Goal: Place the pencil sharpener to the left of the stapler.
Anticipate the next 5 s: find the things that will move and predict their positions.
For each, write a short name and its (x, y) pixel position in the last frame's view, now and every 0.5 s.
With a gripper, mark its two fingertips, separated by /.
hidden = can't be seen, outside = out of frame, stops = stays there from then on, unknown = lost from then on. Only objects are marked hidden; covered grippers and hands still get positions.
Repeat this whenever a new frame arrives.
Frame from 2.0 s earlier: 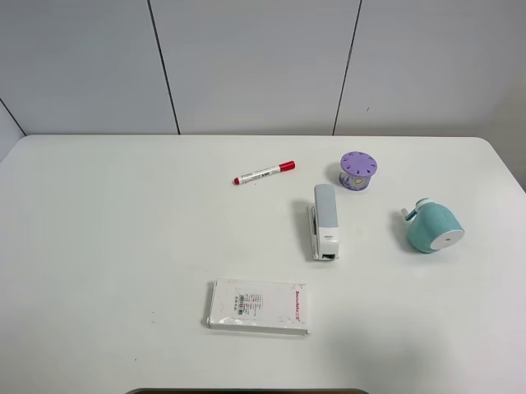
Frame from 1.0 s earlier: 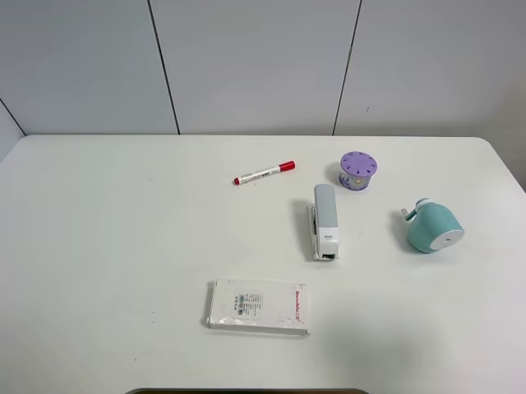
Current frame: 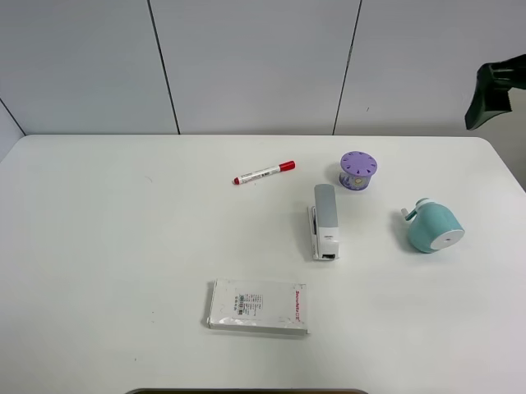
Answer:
black robot gripper: (468, 129)/(524, 126) (435, 168)/(508, 164) (423, 185)/(492, 180) (417, 195)/(484, 190) (412, 206)/(475, 200) (407, 215)/(468, 211) (404, 224)/(463, 222) (401, 232)/(460, 228) (398, 237)/(458, 230) (398, 241)/(456, 231) (403, 243)/(453, 231)

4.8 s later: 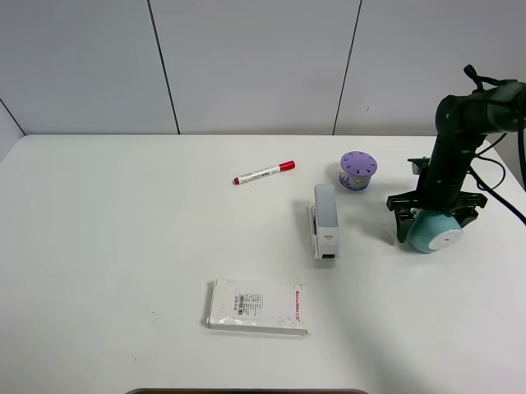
teal pencil sharpener: (432, 227) (431, 226) (431, 225) (433, 217) (443, 192) (448, 169) (406, 146) (357, 137) (296, 166) (265, 182) (266, 199)
black robot gripper: (401, 243)/(455, 231) (405, 243)/(451, 231) (405, 241)/(451, 230) (406, 232)/(454, 222) (413, 206)/(466, 198) (415, 182)/(474, 175) (374, 159)/(432, 150) (325, 150)/(381, 140) (266, 181)/(318, 169) (238, 197)/(286, 187) (240, 215)/(286, 206)

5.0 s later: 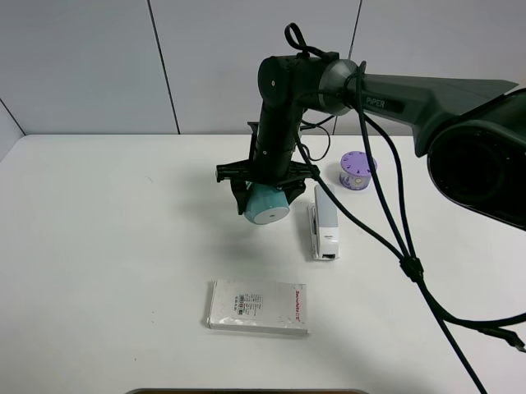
teal pencil sharpener: (265, 199) (266, 207) (267, 214) (267, 221) (265, 223) stops
black robot gripper: (240, 214)/(286, 205) (242, 223)/(286, 213) (243, 231)/(287, 222) (244, 237)/(286, 229) (242, 240)/(285, 235) (241, 236)/(284, 235) (241, 228)/(286, 227) (236, 201)/(285, 200) outside outside outside

